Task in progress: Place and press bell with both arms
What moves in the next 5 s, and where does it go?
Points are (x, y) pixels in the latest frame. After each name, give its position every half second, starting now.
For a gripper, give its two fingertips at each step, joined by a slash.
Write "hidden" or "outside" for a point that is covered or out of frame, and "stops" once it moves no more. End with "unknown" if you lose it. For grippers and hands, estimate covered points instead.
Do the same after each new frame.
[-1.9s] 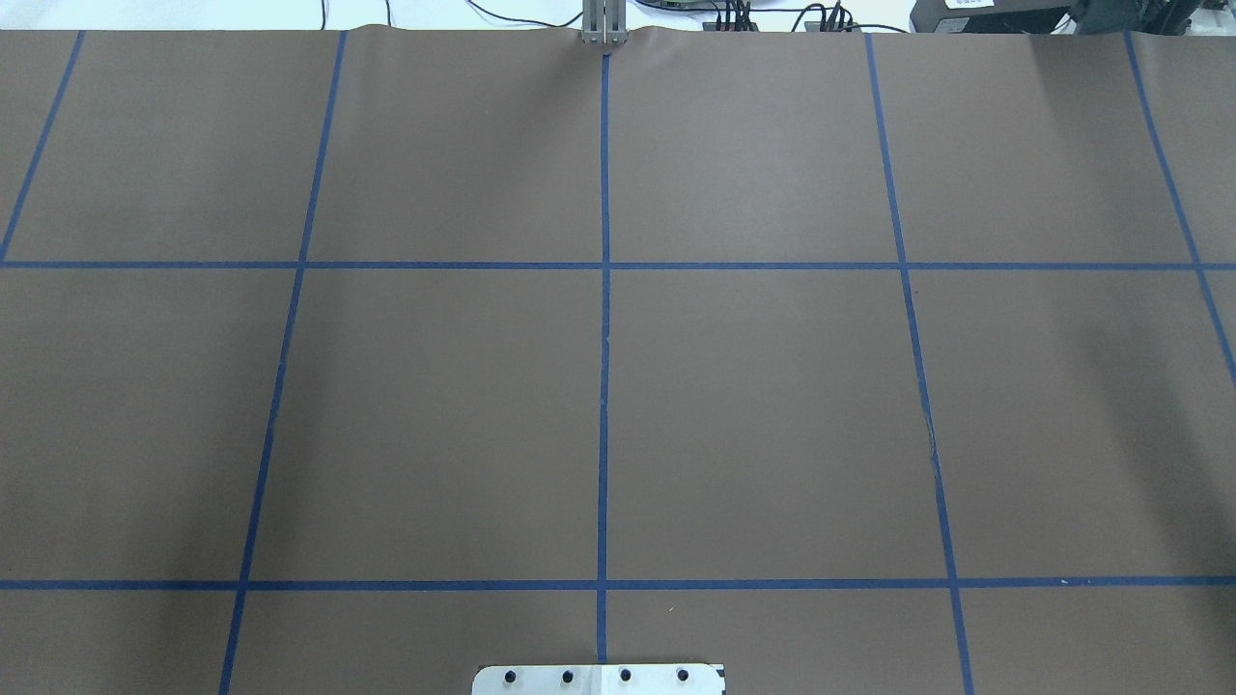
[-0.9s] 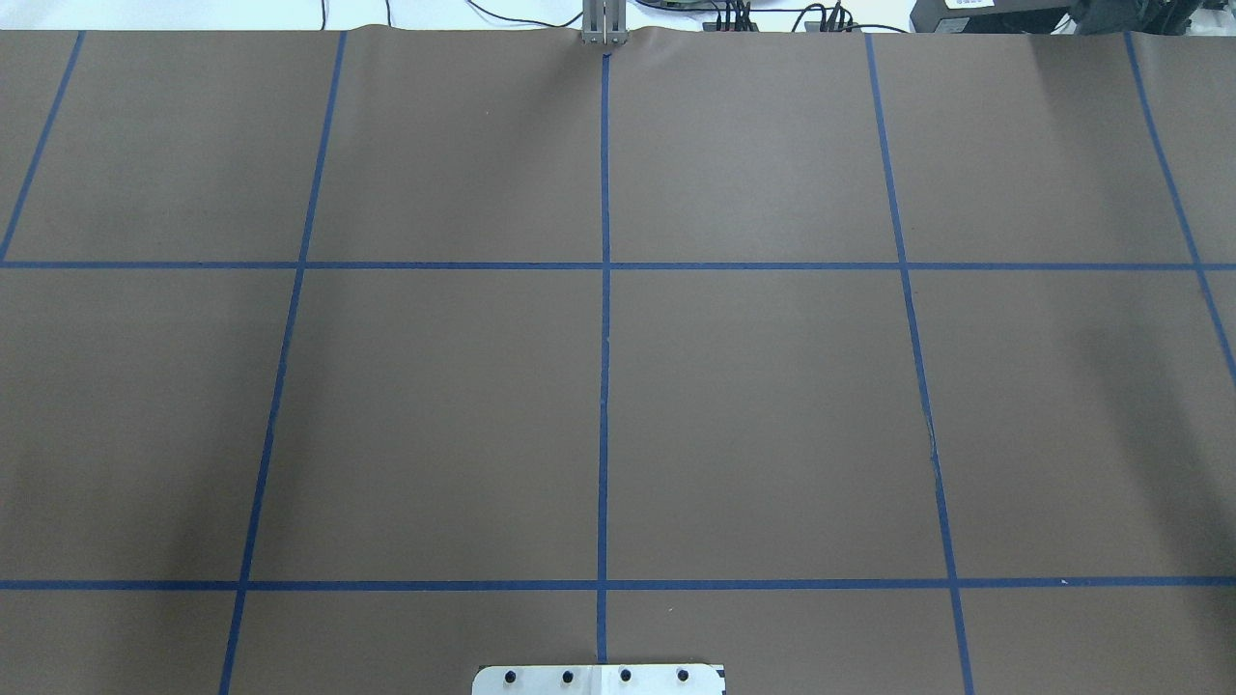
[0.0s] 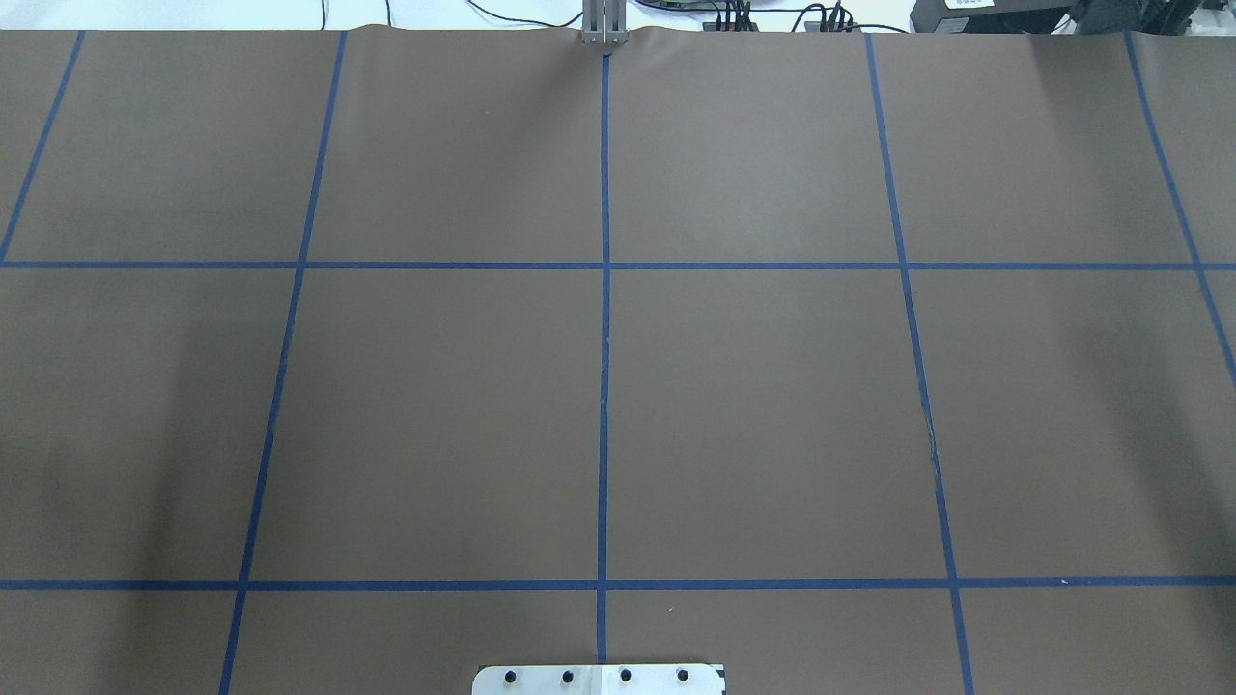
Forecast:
robot's left gripper: outside outside outside outside outside outside outside outside outside outside (54, 426)/(105, 436)

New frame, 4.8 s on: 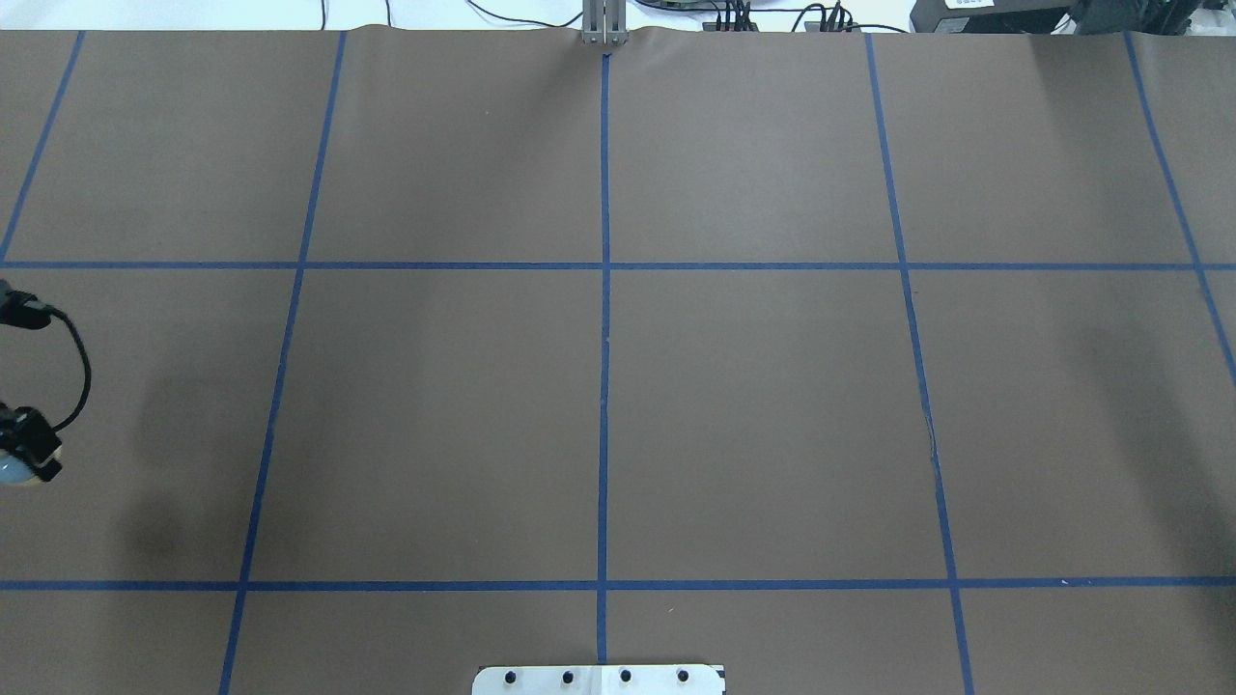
light blue call bell: (21, 463) (210, 374) (396, 293) (548, 272) hidden hidden hidden (587, 291) stops
robot's left gripper: (7, 469)/(55, 481) (155, 355)/(211, 360) (383, 304)/(440, 303) (524, 286)/(576, 280) (565, 300)/(614, 293) (569, 302)/(619, 297) (563, 279)/(631, 272) (465, 201)/(541, 198) (246, 176)/(324, 186) outside/(55, 195) outside
robot's right gripper: outside outside outside outside outside outside outside (1224, 211)/outside (1062, 180)/(1129, 157) (876, 170)/(954, 153) (681, 197)/(761, 187)

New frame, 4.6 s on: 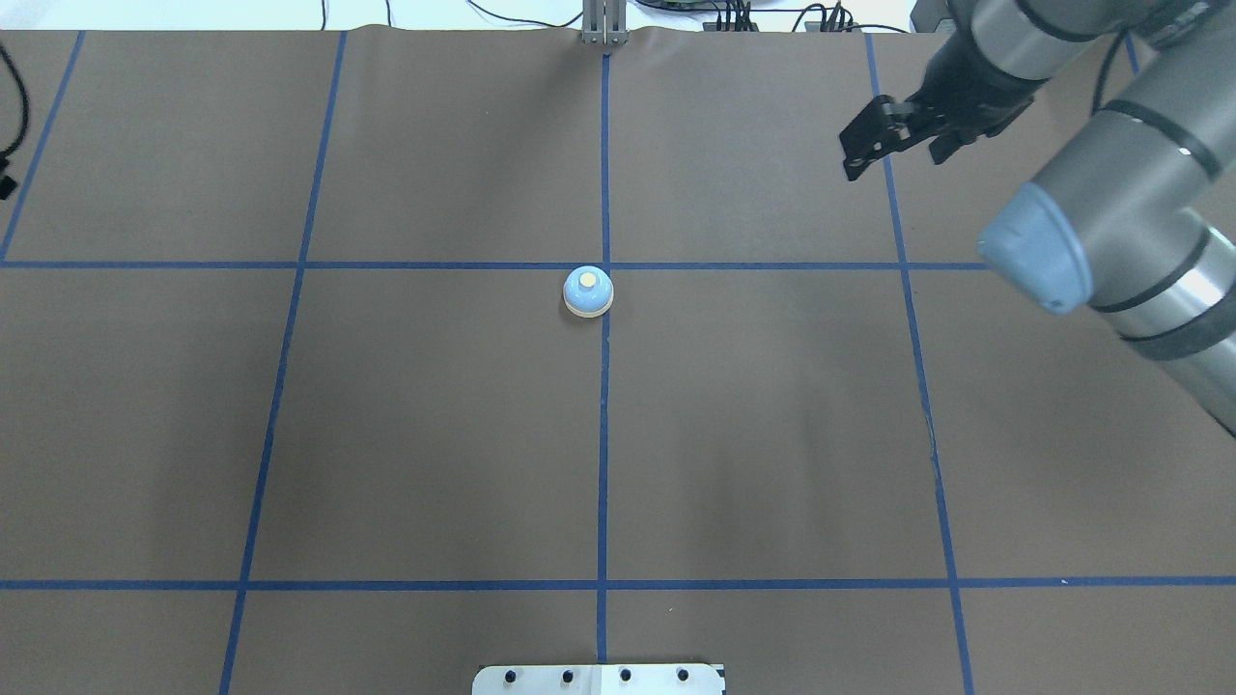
robot's left gripper: outside/(20, 197) outside outside outside outside outside outside outside outside outside outside
robot's right gripper: (852, 173)/(930, 158) (662, 200)/(741, 190) (586, 228)/(636, 222) (598, 266)/(598, 266) (587, 272)/(587, 272) (579, 277)/(579, 277) (583, 284)/(583, 284) (579, 282)/(579, 282) (566, 249)/(570, 249) (602, 192)/(658, 190) (795, 144)/(870, 134)

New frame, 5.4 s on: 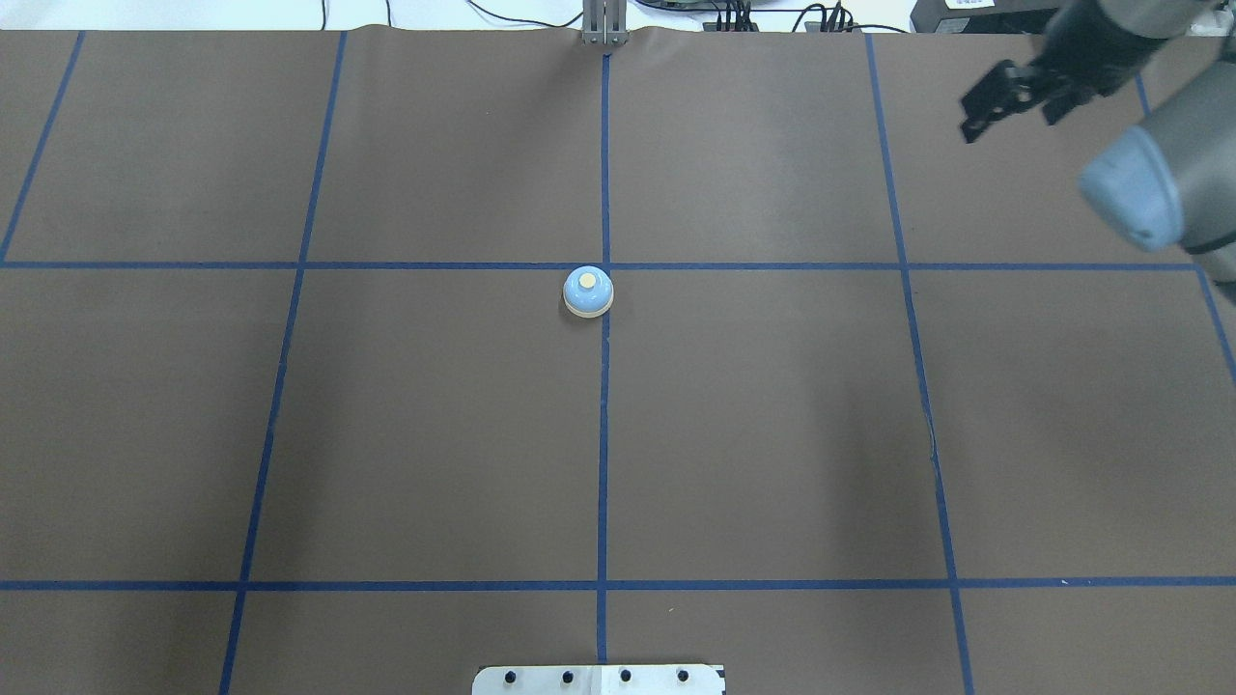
robot's right gripper: (1001, 142)/(1077, 124) outside outside stops

